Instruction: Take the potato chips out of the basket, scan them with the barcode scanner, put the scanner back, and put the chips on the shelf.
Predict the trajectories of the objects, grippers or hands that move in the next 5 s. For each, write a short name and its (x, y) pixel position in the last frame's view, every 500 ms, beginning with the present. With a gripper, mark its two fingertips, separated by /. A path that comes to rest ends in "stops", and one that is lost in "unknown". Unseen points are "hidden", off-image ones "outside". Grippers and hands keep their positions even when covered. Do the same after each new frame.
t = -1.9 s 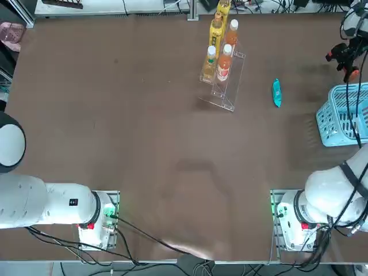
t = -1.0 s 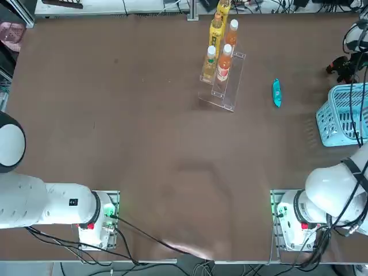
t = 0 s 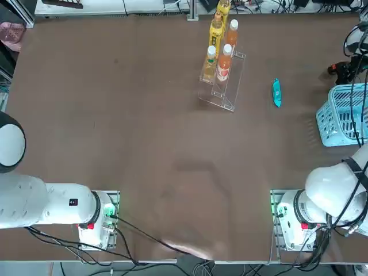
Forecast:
right gripper: (337, 82)/(347, 84) (334, 76)/(347, 79) (325, 61)/(340, 60) (306, 56)/(322, 54) (284, 62)/(301, 60) (274, 74)/(290, 73) (270, 85)/(285, 85) (269, 89)/(285, 90) (269, 91)/(284, 91) (269, 93)/(284, 93) (270, 96)/(283, 96)

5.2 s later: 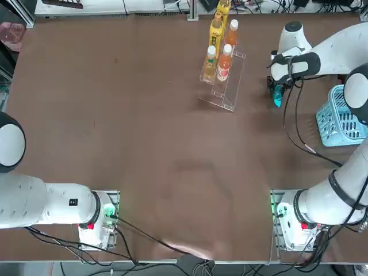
teal potato chips packet: (278, 94) (278, 94) (277, 89) (267, 82) (255, 78) (245, 77) (240, 76) (239, 75) (235, 81) stops
right gripper: (272, 96)/(282, 96) (272, 96)/(281, 96) (272, 91)/(280, 91) (261, 82)/(271, 83) (250, 79)/(259, 81) (240, 78)/(249, 80) (236, 76)/(244, 79) (235, 75)/(244, 78) (232, 74)/(244, 81) (241, 64)/(253, 71) (249, 54)/(262, 61)

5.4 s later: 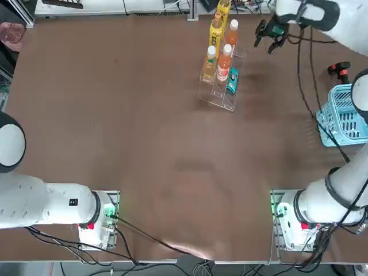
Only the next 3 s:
right gripper: (255, 47)/(269, 53) (283, 28)/(301, 32) outside outside outside outside outside

